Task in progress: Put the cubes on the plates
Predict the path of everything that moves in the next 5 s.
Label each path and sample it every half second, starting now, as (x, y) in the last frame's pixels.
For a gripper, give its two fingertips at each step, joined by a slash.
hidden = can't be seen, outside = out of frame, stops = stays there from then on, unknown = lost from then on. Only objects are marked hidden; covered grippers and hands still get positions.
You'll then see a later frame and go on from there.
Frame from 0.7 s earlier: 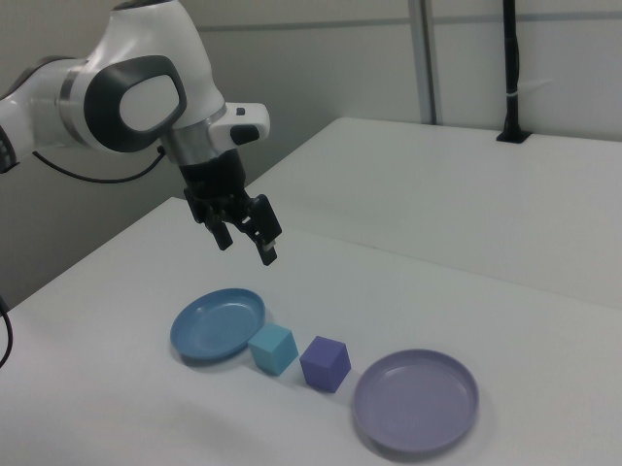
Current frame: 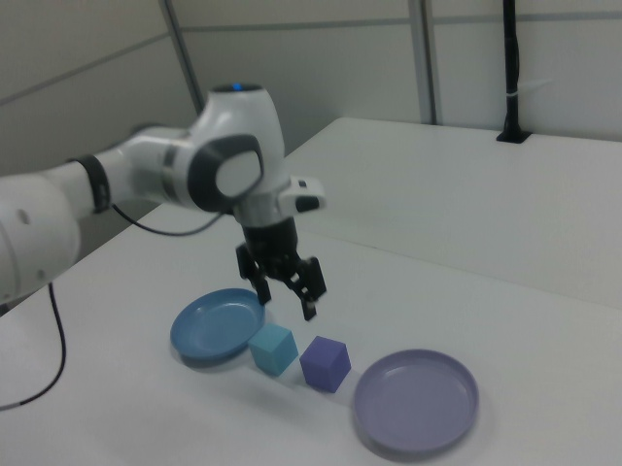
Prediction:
purple cube: (326, 364) (326, 364) (344, 359) (367, 352) (381, 365) (388, 393) (390, 399) stops
light blue cube: (273, 349) (273, 349) (273, 349) (273, 349) (273, 349) (273, 349) (274, 349) (276, 350) (278, 350) (265, 341) (248, 328)
gripper: (309, 317)/(268, 304) (331, 365)/(291, 355) (333, 371)/(304, 364) (357, 343)/(330, 333) (407, 392)/(382, 372) (379, 370)/(342, 343) (282, 335)/(244, 321) (288, 348)/(253, 338) (283, 349)/(261, 343) (274, 325)/(255, 320) (219, 304)/(202, 303)

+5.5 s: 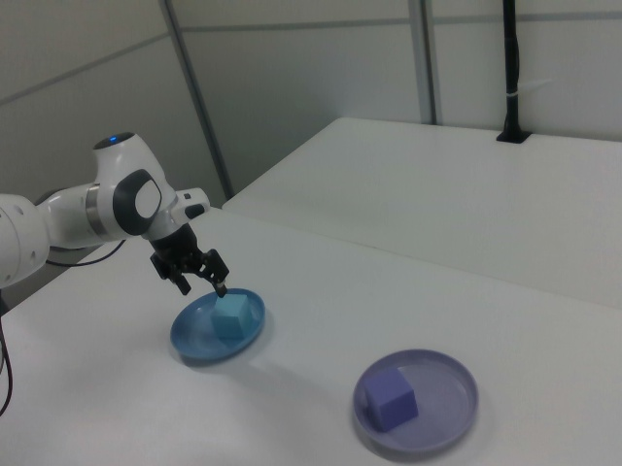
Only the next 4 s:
gripper: (223, 295)/(190, 294) (258, 277)/(228, 269) (237, 277)/(200, 268) (255, 287)/(218, 272) (256, 283)/(218, 266) stops

